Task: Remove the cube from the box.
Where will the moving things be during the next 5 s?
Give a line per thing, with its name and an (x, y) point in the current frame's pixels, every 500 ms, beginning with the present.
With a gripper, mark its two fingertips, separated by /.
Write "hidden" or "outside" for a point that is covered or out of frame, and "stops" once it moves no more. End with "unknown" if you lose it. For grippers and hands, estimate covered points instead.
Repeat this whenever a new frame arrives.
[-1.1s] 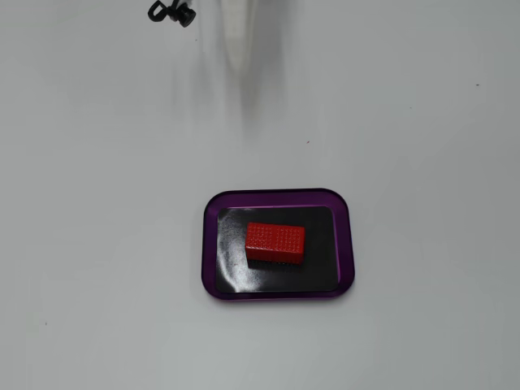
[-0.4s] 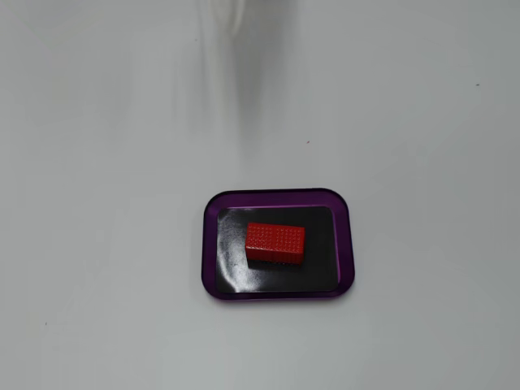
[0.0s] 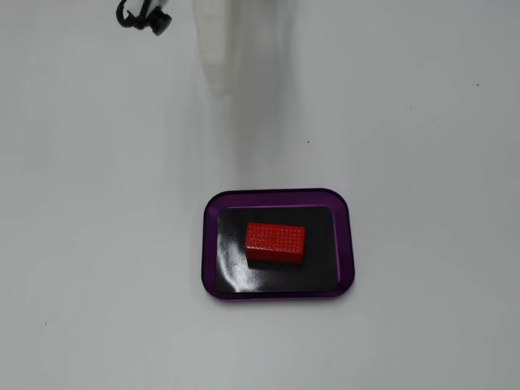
red block: (275, 243) (275, 243) (275, 243) (265, 237) (256, 231) (248, 220) (246, 170) (249, 98) (285, 106) (281, 112) (282, 113)
white gripper: (217, 89)/(224, 97) (223, 228)/(228, 193) (284, 248)/(281, 207) (272, 250)/(271, 215) (260, 252)/(260, 223) (252, 245)/(252, 217) (249, 194)/(250, 171) (253, 119)/(255, 102) (293, 123)/(289, 105) (289, 129)/(286, 111) (289, 129)/(287, 111)

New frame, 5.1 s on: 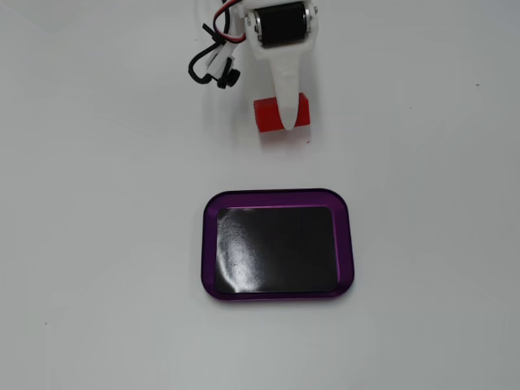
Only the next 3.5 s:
red block: (282, 113) (284, 136) (284, 142) stops
white gripper: (289, 129)/(287, 111) (289, 131)/(286, 111) (237, 106)/(240, 120) (220, 73)/(228, 97) (214, 41)/(227, 66) (227, 61)/(236, 71) (231, 66)/(238, 73) (231, 67)/(237, 73)

